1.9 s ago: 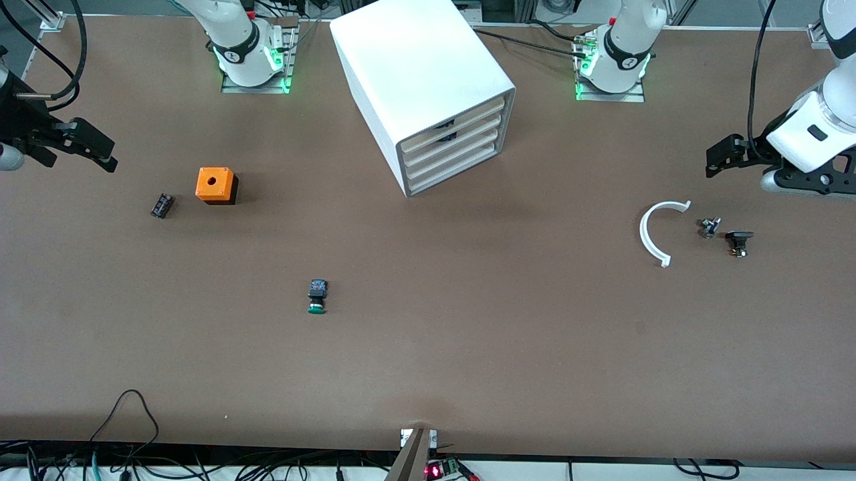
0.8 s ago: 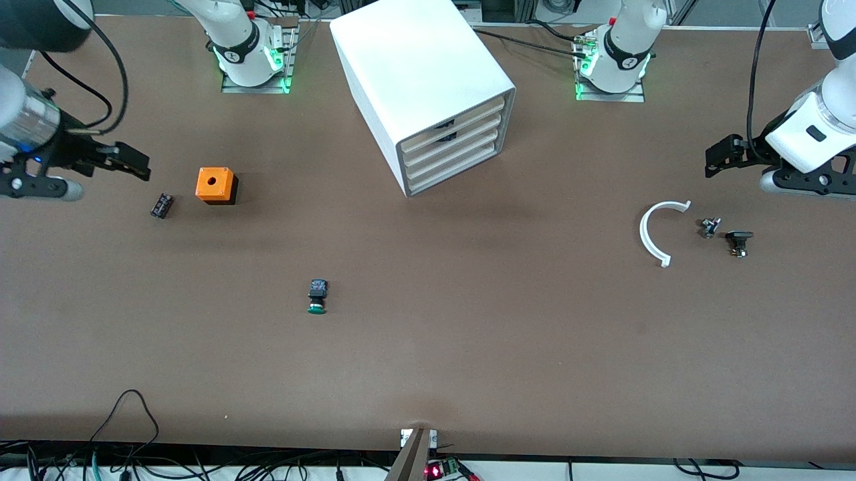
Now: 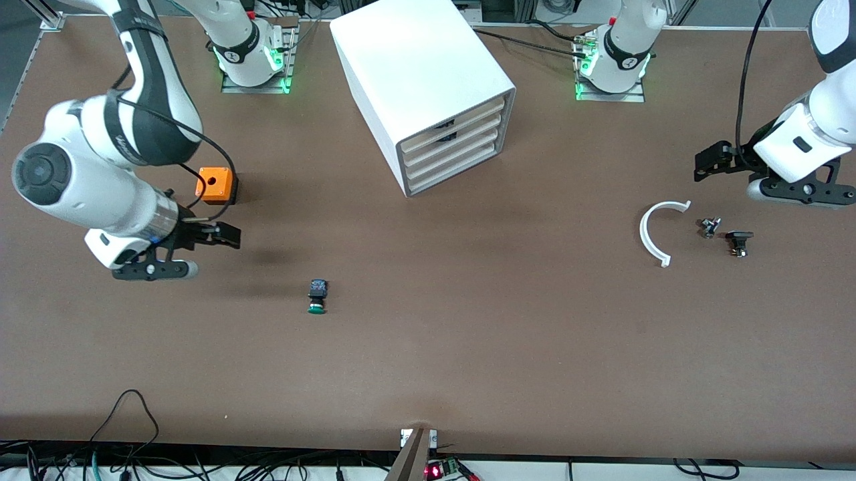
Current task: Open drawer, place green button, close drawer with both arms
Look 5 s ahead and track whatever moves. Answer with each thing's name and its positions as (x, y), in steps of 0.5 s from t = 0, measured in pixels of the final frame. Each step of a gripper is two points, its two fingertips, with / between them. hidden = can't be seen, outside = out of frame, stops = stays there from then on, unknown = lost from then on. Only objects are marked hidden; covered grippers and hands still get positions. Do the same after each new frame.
green button: (317, 297) (317, 297) (317, 297) (317, 297) (317, 297) (317, 296) (311, 294) (307, 283) (338, 262) (386, 237) (434, 213)
white drawer: (435, 126) (435, 126) (435, 126) (435, 126) (435, 126) (435, 126) (435, 126) (435, 126) (443, 138) (455, 158) (467, 177)
robot's left gripper: (696, 177)/(747, 183) (640, 176)/(682, 187) (578, 159)/(601, 184) (505, 184)/(519, 208) (469, 168)/(477, 190) (464, 153)/(468, 166) (464, 143)/(466, 155) (463, 145)/(463, 148) (479, 173)/(480, 176) (502, 204)/(503, 207) (512, 206)/(517, 219)
robot's right gripper: (194, 246)/(236, 245) (237, 270)/(275, 271) (291, 278)/(326, 278) (297, 285)/(329, 285) (312, 288)/(327, 288) (314, 289)/(329, 290) (310, 278)/(326, 282) (307, 262)/(322, 270) (327, 247)/(340, 259) (376, 221)/(387, 236) (447, 197)/(455, 213)

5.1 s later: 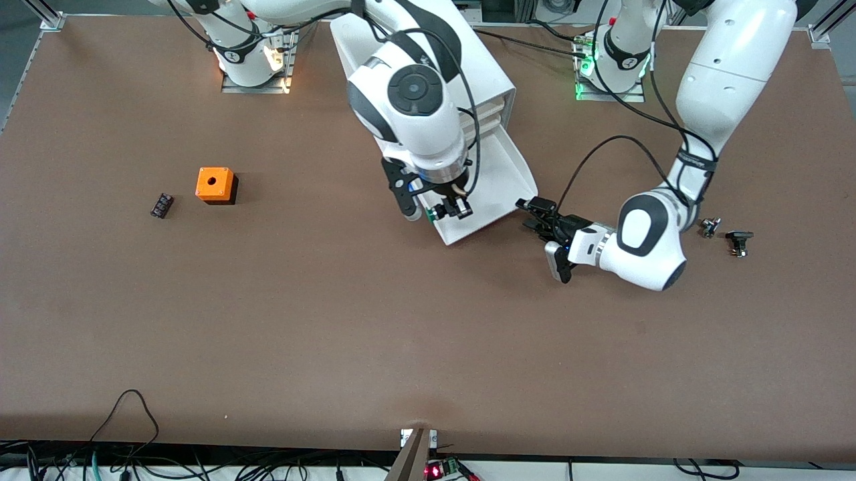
green button: (443, 208) (465, 216) (475, 213) (475, 214) (475, 215) (475, 215) (475, 215) (469, 210) (458, 193) (445, 168) (440, 158)
white drawer: (469, 180) (469, 180) (469, 180) (469, 180) (469, 180) (469, 180) (469, 180) (464, 175) (453, 159) (440, 136) (435, 126)
robot's left gripper: (517, 203)/(524, 220) (555, 190)/(576, 209) (559, 194)/(593, 198) (555, 219)/(595, 215) (570, 250)/(609, 247) (527, 257)/(563, 249) (503, 250)/(536, 238) (481, 228)/(512, 212) (466, 208)/(497, 195) (452, 186)/(484, 175) (445, 173)/(477, 163)
robot's right gripper: (454, 197)/(462, 213) (475, 207)/(480, 221) (482, 205)/(488, 218) (476, 205)/(485, 231) (427, 215)/(452, 245) (334, 242)/(371, 266) (236, 260)/(278, 277) (152, 241)/(196, 252) (120, 204)/(168, 213) (113, 195)/(162, 203) (103, 181)/(155, 188)

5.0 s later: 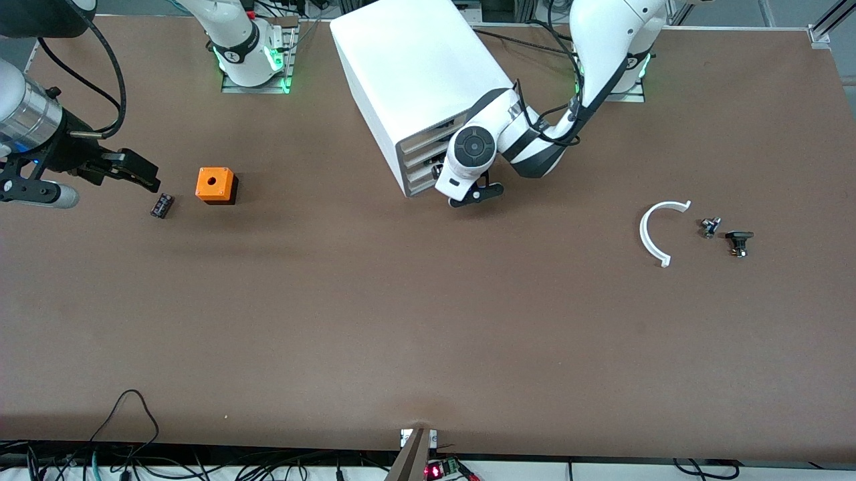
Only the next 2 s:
robot's left gripper: (445, 172)/(477, 163) (445, 173)/(478, 163) (479, 194)/(516, 191) (544, 221)/(587, 229) (609, 218)/(657, 231)
robot's right gripper: (103, 181)/(155, 188) (97, 176)/(148, 184) (92, 176)/(143, 183) (85, 177)/(138, 182) (78, 177)/(131, 182)

